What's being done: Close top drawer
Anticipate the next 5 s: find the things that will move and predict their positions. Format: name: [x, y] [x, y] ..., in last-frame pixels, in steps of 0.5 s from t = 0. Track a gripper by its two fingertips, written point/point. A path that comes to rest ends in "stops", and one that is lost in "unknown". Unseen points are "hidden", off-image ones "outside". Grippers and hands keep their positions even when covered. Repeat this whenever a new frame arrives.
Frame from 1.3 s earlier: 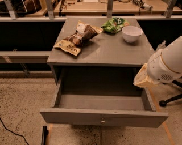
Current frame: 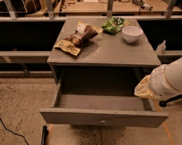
gray wooden drawer: [103, 101] [103, 101] [103, 101] [103, 101] [103, 101] [103, 99] [103, 95] [102, 92] [102, 91] [102, 89] [102, 87]
robot gripper: [135, 91]/[135, 94] [133, 97]/[133, 100] [132, 107]/[132, 110] [130, 113]/[129, 116] [127, 116]/[126, 119] [124, 115]/[123, 118] [121, 110]/[120, 112] [121, 105]/[121, 108] [122, 103]/[122, 105] [122, 100]/[122, 102] [122, 97]/[122, 100]

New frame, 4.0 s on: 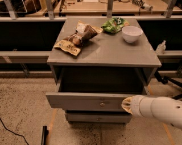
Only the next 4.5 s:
gray wooden drawer: [102, 91] [102, 89] [102, 87] [102, 85] [102, 84] stops
robot gripper: [122, 103]/[122, 105] [122, 100]/[122, 102] [122, 97]/[122, 100] [122, 94]/[122, 97] [123, 91]/[122, 94] [124, 89]/[123, 92] [125, 89]/[124, 91] [126, 88]/[125, 91] [127, 80]/[126, 83] [128, 63]/[127, 66]

